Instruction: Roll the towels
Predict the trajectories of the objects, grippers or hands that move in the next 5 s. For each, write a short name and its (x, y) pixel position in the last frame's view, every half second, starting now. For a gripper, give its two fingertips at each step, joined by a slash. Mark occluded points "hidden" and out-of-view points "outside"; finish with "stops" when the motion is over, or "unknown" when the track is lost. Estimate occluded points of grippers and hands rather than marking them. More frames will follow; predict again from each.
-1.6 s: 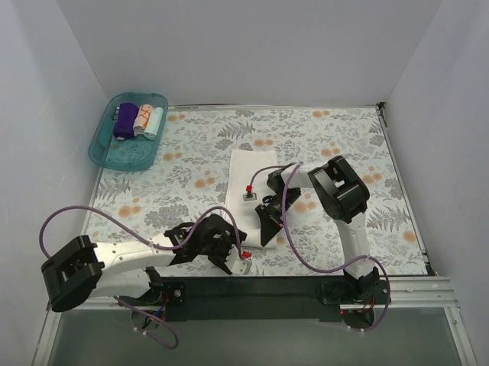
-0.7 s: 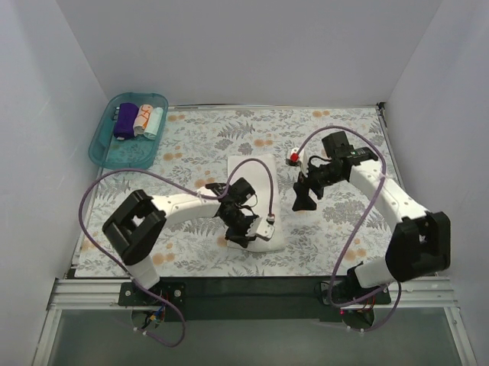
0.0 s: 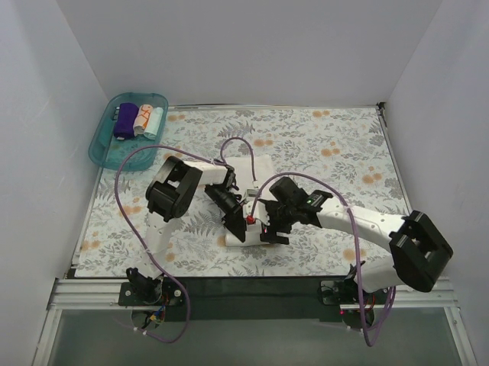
white towel: (250, 201) (250, 201) (250, 201) (251, 202) (252, 203) (252, 202) (250, 203) (249, 204) (248, 207) (247, 209) (246, 212)
robot's left gripper: (246, 240)/(245, 241) (244, 239)/(244, 240) (228, 213)/(227, 220) (226, 209)/(223, 229) (246, 228)/(241, 244) (243, 234)/(242, 238) (244, 231)/(244, 233) (245, 234)/(245, 235) (242, 233)/(241, 235) (216, 203)/(218, 217) (230, 228)/(226, 250)
robot's right gripper: (270, 241)/(268, 220) (263, 242)/(262, 235) (260, 239)/(259, 237) (257, 239)/(257, 239) (256, 240)/(256, 240) (264, 223)/(266, 224) (277, 216)/(278, 202) (256, 238)/(256, 221) (254, 237)/(254, 235) (251, 235)/(251, 234) (250, 241)/(250, 240)

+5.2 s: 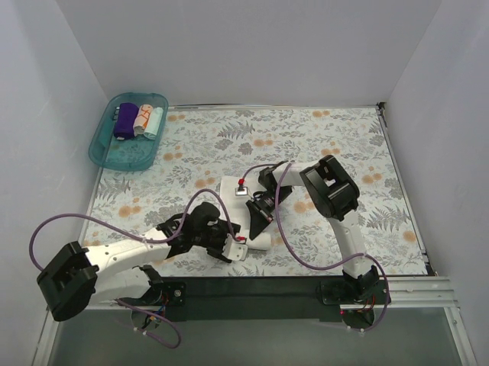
robot's left gripper: (237, 232)/(232, 249) (236, 237)/(235, 242) (239, 235)/(238, 238) (240, 239)/(240, 240) (234, 237)/(233, 242) (202, 200)/(205, 212) (220, 222)/(216, 246) (233, 233)/(229, 244) (236, 236)/(234, 241) (239, 235)/(238, 238) (241, 237)/(241, 237)
robot's right gripper: (250, 240)/(250, 240) (266, 220)/(268, 214) (282, 219)/(286, 201) (258, 240)/(257, 222) (251, 243)/(251, 240) (244, 237)/(244, 236) (243, 240)/(243, 240) (245, 242)/(245, 242) (256, 227)/(258, 223) (277, 212)/(279, 201) (259, 236)/(259, 219)

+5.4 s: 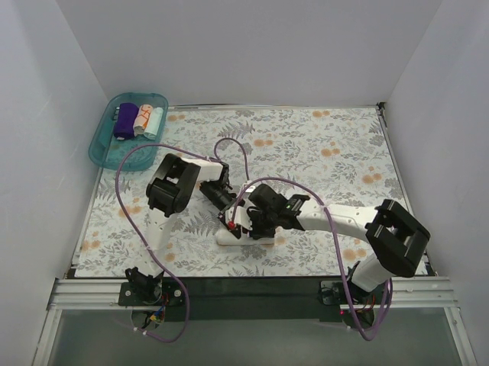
white towel: (245, 222) (238, 225) (238, 226) (238, 228) (238, 229) (239, 228) (239, 227) (239, 224) (235, 226) (230, 227) (226, 227)
robot's left gripper: (240, 238)/(240, 238) (222, 221)/(222, 230) (188, 157)/(197, 190) (216, 219)/(211, 243) (229, 231)/(223, 251) (229, 235)/(228, 240) (228, 232)/(227, 237) (231, 231)/(230, 232) (229, 234)/(229, 234) (227, 232)/(227, 232) (196, 174)/(199, 189)
robot's right gripper: (255, 236)/(254, 233) (247, 239)/(246, 236) (245, 238)/(245, 236) (244, 243)/(244, 243) (244, 240)/(245, 241) (249, 236)/(251, 238) (271, 210)/(274, 203) (255, 233)/(257, 210) (257, 243)/(255, 222) (253, 232)/(253, 228) (246, 232)/(246, 228)

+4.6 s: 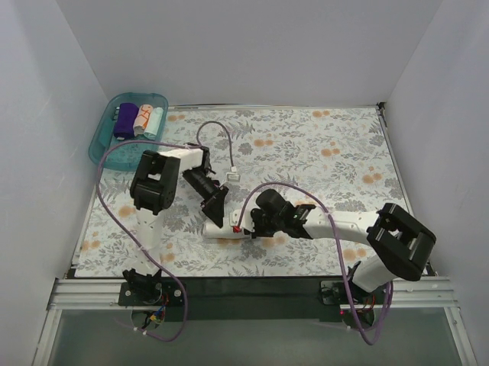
white towel: (229, 228) (225, 226) (227, 232) (227, 232) (226, 232) (188, 176) (127, 123) (129, 134) (129, 145) (129, 151) (129, 153)
robot's left gripper: (223, 223)/(223, 226) (194, 172)/(198, 193) (221, 216)/(216, 243) (232, 227)/(228, 241) (232, 226)/(230, 236) (194, 181)/(194, 190) (128, 116)/(130, 125) (132, 126)/(133, 134) (128, 142)/(129, 151) (130, 149)/(131, 157) (131, 143)/(133, 165)
robot's right gripper: (251, 232)/(251, 228) (243, 232)/(242, 228) (241, 238)/(241, 237) (245, 239)/(245, 239) (247, 237)/(247, 238) (273, 218)/(276, 215) (276, 223)/(278, 219) (276, 225)/(278, 222) (276, 227)/(278, 224) stops

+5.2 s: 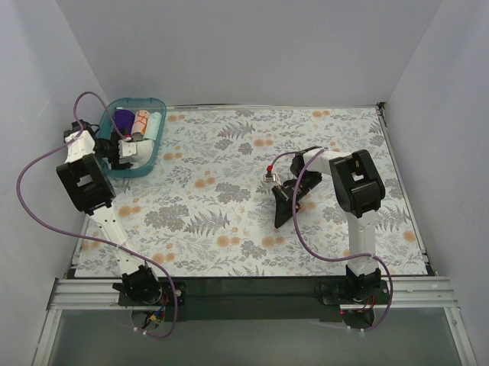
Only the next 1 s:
robot's left gripper: (131, 141)/(133, 165) (126, 126)/(128, 151) (116, 70)/(130, 98)
robot's right gripper: (275, 227)/(278, 226) (274, 225)/(277, 223) (283, 205)/(287, 200)

